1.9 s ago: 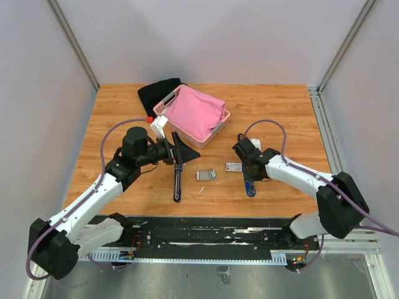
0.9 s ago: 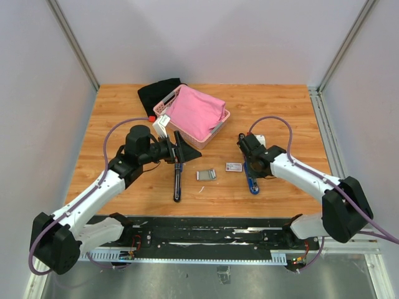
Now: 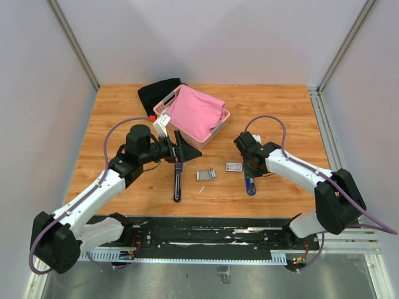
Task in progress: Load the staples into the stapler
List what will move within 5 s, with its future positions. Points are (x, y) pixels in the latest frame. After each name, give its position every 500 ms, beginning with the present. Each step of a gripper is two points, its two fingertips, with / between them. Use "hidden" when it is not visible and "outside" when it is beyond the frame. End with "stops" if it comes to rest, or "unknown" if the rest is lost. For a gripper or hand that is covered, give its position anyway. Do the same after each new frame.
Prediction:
long silver staple strip: hidden hidden (220, 126) (217, 125) (212, 123) (211, 122) (212, 125) (213, 138) (213, 148) (213, 158) (216, 162)
robot's left gripper: (190, 153)/(201, 153) (190, 148)/(200, 147) (202, 142)/(210, 141) (213, 134)/(217, 134) (216, 130)/(218, 130) (217, 128)/(217, 128) (216, 132)/(216, 132) (216, 145)/(216, 146) (213, 160)/(214, 161) (214, 163)/(214, 165) (214, 164)/(214, 166)
robot's right gripper: (253, 176)/(254, 176) (250, 163)/(250, 163) (228, 134)/(229, 134) (218, 120)/(218, 120) (213, 120)/(214, 120) (212, 119)/(212, 119) (213, 121)/(214, 121) (221, 113)/(226, 112) (214, 146)/(218, 142) (210, 152)/(212, 150) (212, 156)/(212, 155)

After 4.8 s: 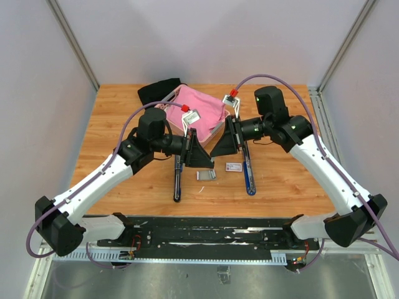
long silver staple strip: (213, 159) (222, 166) (230, 171) hidden hidden hidden hidden hidden hidden hidden hidden
robot's left gripper: (214, 164)/(214, 165) (213, 162)/(215, 168) (195, 151)/(205, 156) (191, 153)/(201, 155) (189, 154)/(199, 155) (189, 154)/(199, 155) (188, 155)/(199, 156) stops
robot's right gripper: (210, 155)/(212, 153) (212, 157)/(212, 156) (235, 172)/(237, 171) (248, 173)/(251, 172) stops

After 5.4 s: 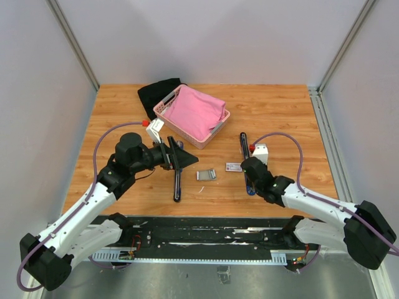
robot's left gripper: (187, 157)/(198, 158) (187, 158)/(198, 159) (187, 159)/(197, 160) (177, 163)/(193, 159) (171, 170)/(188, 164) (171, 170)/(188, 165) stops
robot's right gripper: (250, 174)/(253, 173) (250, 176)/(254, 176) (250, 182)/(259, 182) (252, 161)/(264, 160) (227, 166)/(232, 164) (208, 168)/(211, 167) (208, 171)/(211, 170) (208, 171)/(211, 170) (203, 175)/(204, 174) (204, 170)/(206, 168) (207, 173)/(209, 172)

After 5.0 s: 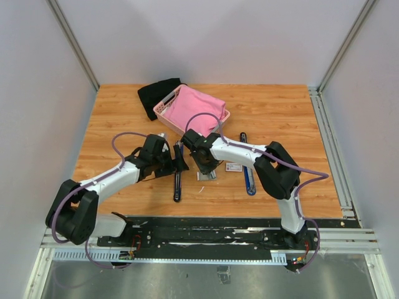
robot's right gripper: (207, 173)/(209, 172) (206, 173)/(210, 172) (207, 173)/(211, 171) (209, 173)/(213, 172) (209, 174)/(212, 172) (206, 175)/(209, 173) (204, 177)/(208, 175) (206, 177)/(212, 174) (206, 176)/(212, 173) (206, 178)/(211, 176) (203, 181)/(207, 179)

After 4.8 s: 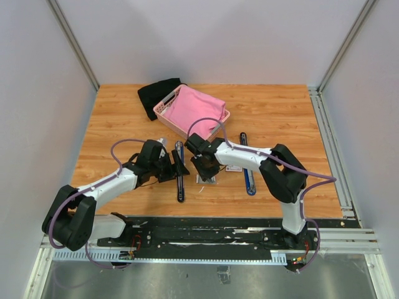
short silver staple strip: (211, 179) (208, 181) (211, 181) (211, 181) (211, 181) (210, 181) (209, 180) (207, 174) (205, 168) (208, 166) (214, 167)
robot's left gripper: (175, 177)/(189, 172) (175, 178)/(188, 173) (175, 178)/(188, 173) (193, 174)/(204, 171) (203, 180)/(208, 178) (204, 179)/(207, 178) (203, 179)/(205, 178) (203, 177)/(203, 177) (201, 167)/(201, 167) (206, 162)/(206, 162) (211, 163)/(211, 163)
robot's right gripper: (204, 180)/(209, 178) (202, 179)/(204, 178) (203, 179)/(206, 178) (216, 175)/(220, 174) (222, 170)/(225, 169) (223, 169)/(226, 168) (225, 170)/(228, 169) (223, 166)/(227, 165) (215, 157)/(223, 157) (209, 163)/(213, 160) (208, 164)/(210, 161)

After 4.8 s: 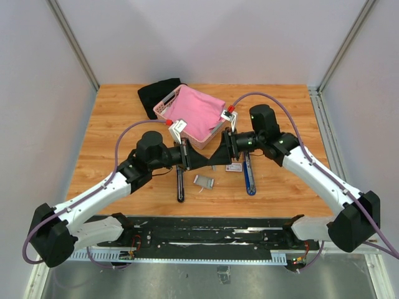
short silver staple strip: (213, 167) (214, 168) (216, 167) (211, 162) (208, 158) (208, 158) (208, 159) hidden hidden hidden (195, 200)
robot's left gripper: (210, 162)/(210, 162) (212, 163)/(212, 163) (213, 162)/(213, 162) (212, 160)/(212, 160) (191, 165)/(201, 163) (174, 168)/(185, 161) (169, 166)/(181, 159) (169, 167)/(180, 159) (168, 165)/(180, 158) (178, 148)/(188, 147) (197, 126)/(204, 131)
robot's right gripper: (208, 163)/(210, 159) (210, 162)/(212, 159) (212, 163)/(213, 161) (213, 162)/(213, 161) (225, 164)/(230, 163) (210, 162)/(217, 158) (202, 157)/(208, 153) (204, 159)/(207, 157) (204, 157)/(206, 156) (208, 132)/(211, 130) (206, 124)/(208, 122)

